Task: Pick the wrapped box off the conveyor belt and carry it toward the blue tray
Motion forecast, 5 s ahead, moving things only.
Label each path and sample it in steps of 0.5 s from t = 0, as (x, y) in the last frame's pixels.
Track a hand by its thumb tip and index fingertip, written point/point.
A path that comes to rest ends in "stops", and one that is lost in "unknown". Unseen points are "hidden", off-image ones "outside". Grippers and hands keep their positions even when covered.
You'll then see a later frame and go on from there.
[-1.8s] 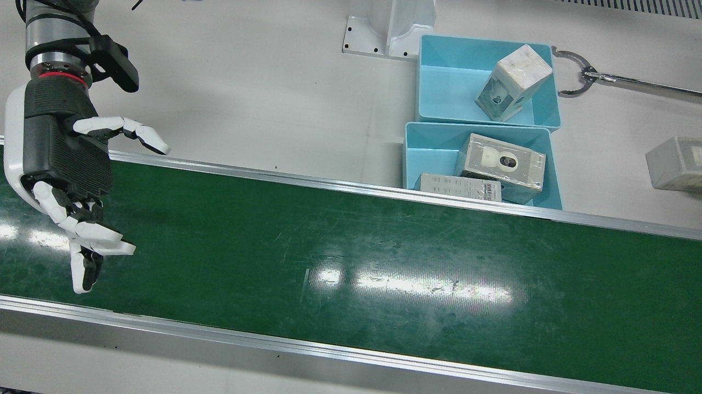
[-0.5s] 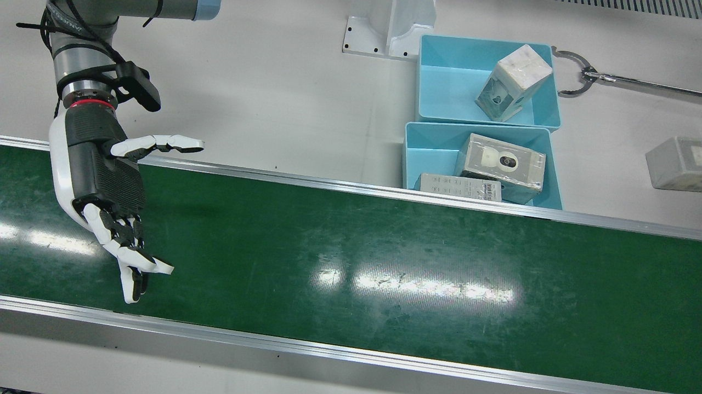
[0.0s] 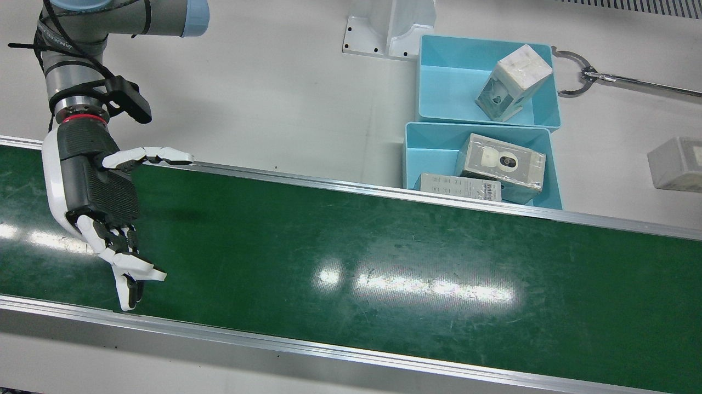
large white wrapped box: (681, 164) hidden hidden hidden hidden hidden (701, 310) (697, 309) (693, 309) (687, 307) (678, 303)
white box with barcode: (457, 193) (457, 193) (457, 193) (457, 193) (457, 193) (457, 192) (457, 191) (490, 157) (534, 113) (604, 104) (684, 127)
metal reacher tool: (625, 80) (625, 80) (625, 80) (631, 92) (641, 114) (640, 138) (589, 174) (595, 151) (619, 109) hidden hidden
five-fingered robot hand: (192, 159)/(166, 276) (184, 157)/(157, 275) (177, 156)/(147, 274) (173, 155)/(143, 274) (171, 154)/(141, 274) (170, 156)/(139, 269) (168, 170)/(135, 243) (162, 182)/(132, 225) (154, 194)/(130, 211) (160, 192)/(130, 203) (174, 180)/(131, 202)

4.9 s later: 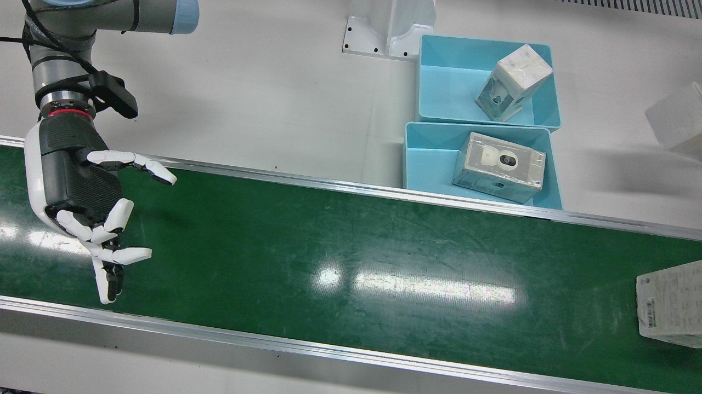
large white wrapped box: (680, 304) (667, 299) (654, 293) (640, 289) (622, 286) (600, 283) (579, 280) (555, 276) (531, 273) (508, 270) (486, 266)
white and teal box: (513, 83) (513, 83) (513, 83) (513, 83) (513, 83) (513, 83) (513, 83) (575, 84) (657, 84) hidden hidden
wrapped box with camera picture: (500, 169) (500, 169) (500, 169) (507, 168) (548, 172) (614, 180) (680, 188) (695, 190) stops
white box with barcode: (684, 121) (683, 162) (682, 203) (682, 211) stops
metal reacher tool: hidden hidden (599, 149) (603, 150) (609, 134) (614, 104) (620, 74) hidden hidden hidden hidden
five-fingered robot hand: (174, 182)/(131, 201) (170, 172)/(134, 207) (165, 163)/(137, 212) (155, 133)/(142, 244) (155, 126)/(144, 260) (163, 139)/(142, 259) (170, 152)/(140, 257) stops

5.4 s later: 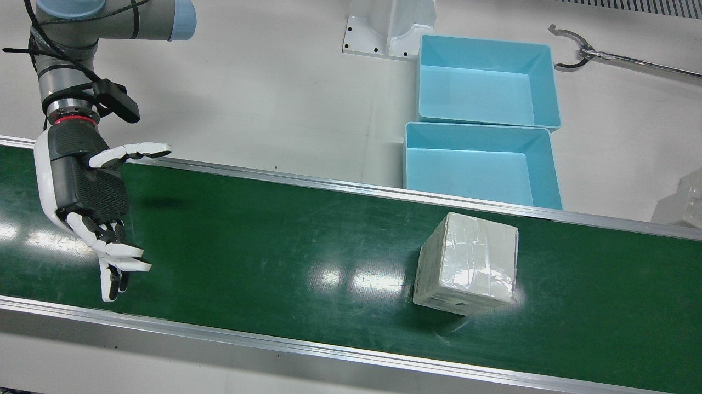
large white wrapped box: (467, 264) (443, 260) (421, 257) (399, 253) (375, 250) (349, 247) (324, 243) (304, 241) (293, 231) (305, 183) (317, 135)
five-fingered robot hand: (171, 149)/(144, 253) (188, 168)/(163, 258) (204, 171)/(182, 264) (221, 174)/(202, 270) (240, 177)/(222, 275) (260, 180)/(244, 279) (281, 183)/(266, 284) (295, 187)/(283, 284) (302, 182)/(295, 273) (292, 130)/(304, 210) (281, 77)/(312, 148)

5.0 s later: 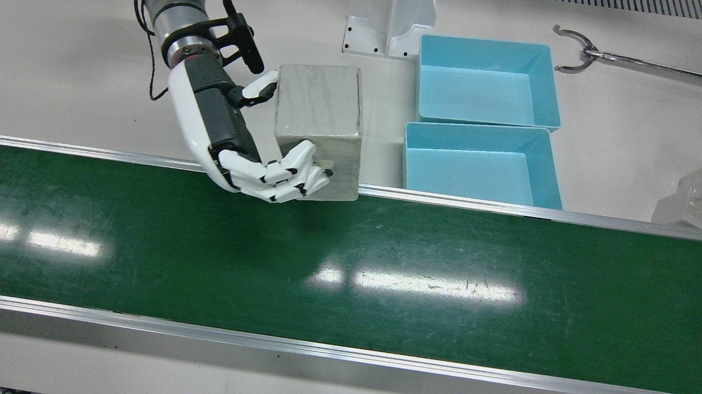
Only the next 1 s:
large white wrapped box: (318, 132) (404, 134) (474, 136)
five-fingered robot hand: (281, 74)/(313, 144) (377, 84)/(405, 149) (455, 91)/(479, 152)

